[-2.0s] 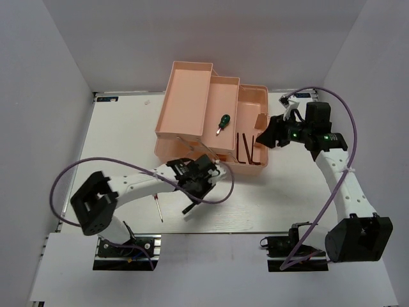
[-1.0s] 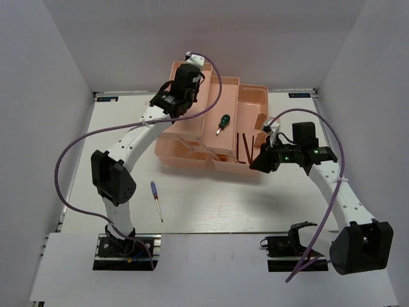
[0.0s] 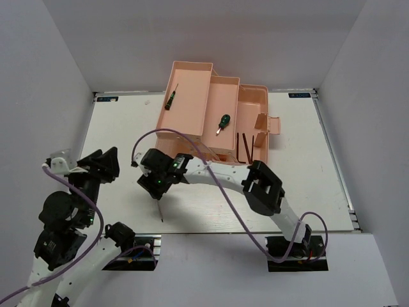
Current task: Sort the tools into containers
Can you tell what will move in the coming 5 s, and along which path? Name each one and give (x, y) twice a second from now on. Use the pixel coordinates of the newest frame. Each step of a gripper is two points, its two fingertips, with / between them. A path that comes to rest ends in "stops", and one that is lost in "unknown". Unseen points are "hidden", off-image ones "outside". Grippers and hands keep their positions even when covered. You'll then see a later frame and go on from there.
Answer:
blue-handled screwdriver: (157, 200) (158, 199) (162, 194) (158, 176) (168, 125) (187, 101) (191, 106) (189, 106) (189, 106) (189, 106) (199, 104)
robot's left gripper: (101, 148)/(115, 146) (103, 159)/(116, 157) (105, 163)/(118, 162) (101, 167)/(114, 165) (106, 167)/(118, 164) (118, 166)/(130, 163) (138, 169)/(151, 167) (135, 170)/(147, 168) (133, 170)/(144, 168) (136, 178)/(146, 174) (158, 187)/(165, 183)
robot's right gripper: (153, 196)/(161, 186) (153, 193)/(161, 186) (158, 192)/(158, 191) (140, 171)/(140, 169) (150, 119)/(152, 117) (178, 89)/(181, 86) (172, 111)/(179, 100) (173, 169)/(172, 160) (166, 166)/(168, 153) (172, 159)/(172, 159) (178, 159)/(179, 158)

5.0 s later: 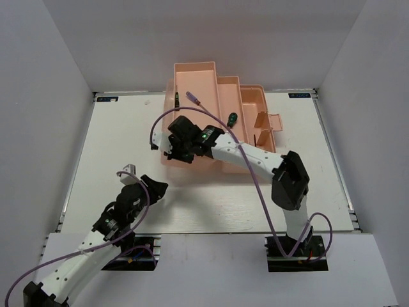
thin green and black screwdriver: (177, 98) (200, 99) (202, 102) (201, 104) (201, 105) (203, 105) hidden hidden hidden hidden hidden
blue-handled screwdriver: (199, 104) (228, 102) (235, 104) (237, 104) (238, 104) (245, 103) (251, 102) hidden hidden hidden hidden
pink cantilever toolbox: (216, 121) (217, 119) (220, 120) (221, 120) (222, 119) (227, 117) (236, 115) (243, 117) stops
robot's left gripper: (159, 187)/(166, 184) (170, 179)/(172, 178) (176, 150)/(178, 148) (180, 145)/(183, 144) (180, 144)/(182, 142) (184, 132)/(186, 130) (205, 109)/(207, 108) (215, 120)/(217, 120) (214, 139)/(215, 139) (220, 150)/(222, 150) (207, 148)/(209, 147)
robot's right gripper: (179, 158)/(179, 157) (190, 154)/(190, 154) (195, 160)/(195, 159) (200, 173)/(202, 154) (224, 134)/(225, 132) (293, 126)/(293, 126) (269, 145)/(269, 145) (279, 144)/(279, 144) (284, 121)/(284, 121) (270, 113)/(271, 113) (278, 129)/(278, 129)

